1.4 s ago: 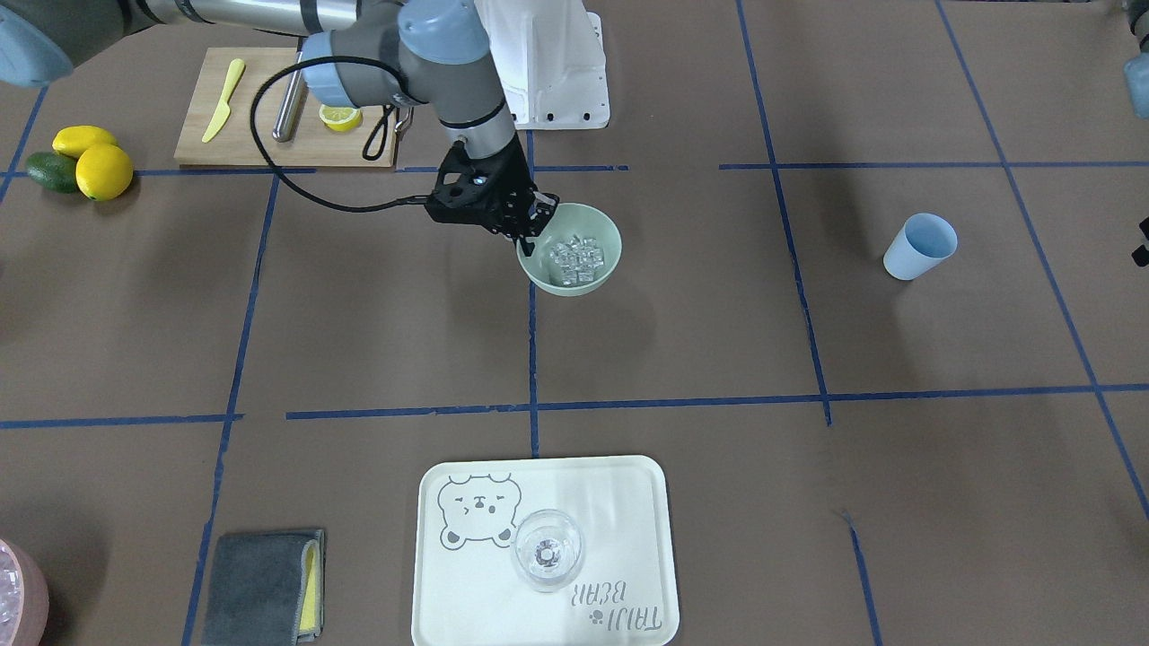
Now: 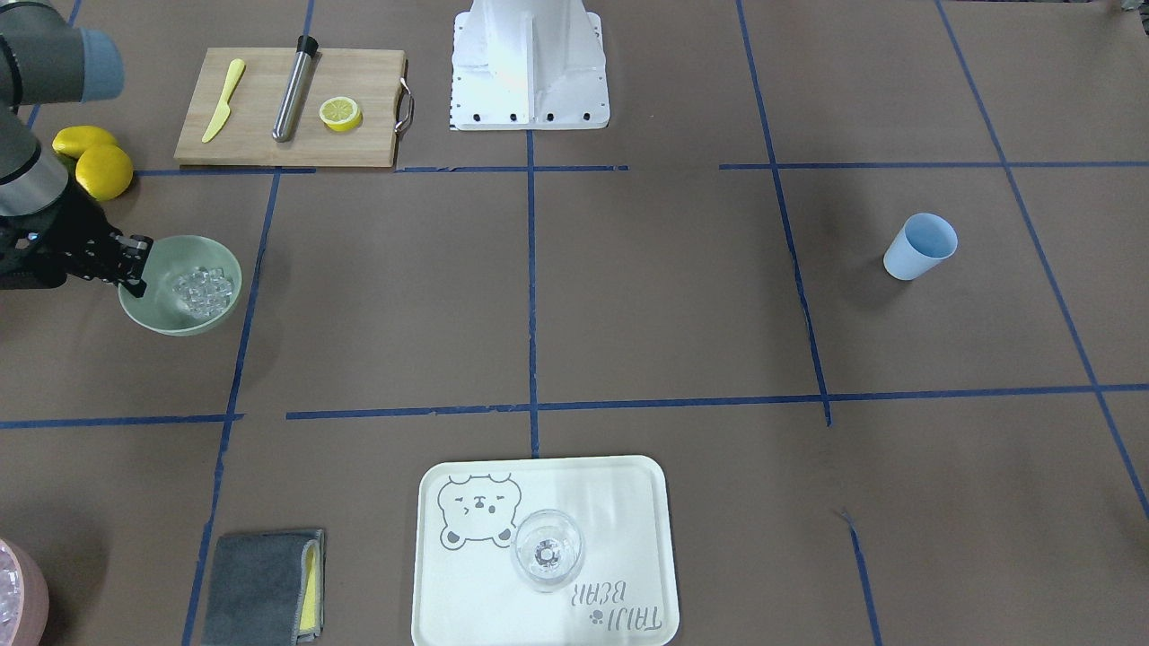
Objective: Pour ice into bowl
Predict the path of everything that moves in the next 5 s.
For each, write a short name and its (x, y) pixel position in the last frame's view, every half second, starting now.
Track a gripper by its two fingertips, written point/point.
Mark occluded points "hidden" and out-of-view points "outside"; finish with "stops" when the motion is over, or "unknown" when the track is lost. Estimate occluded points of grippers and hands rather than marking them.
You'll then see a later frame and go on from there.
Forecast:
green bowl with ice: (179, 285) (166, 283) (152, 281) (144, 282) stops
robot's right gripper: (144, 291)/(141, 291) (109, 293)/(106, 293) (108, 289)/(105, 290) (123, 291)/(96, 294) (81, 280)/(23, 286) outside outside outside outside outside outside

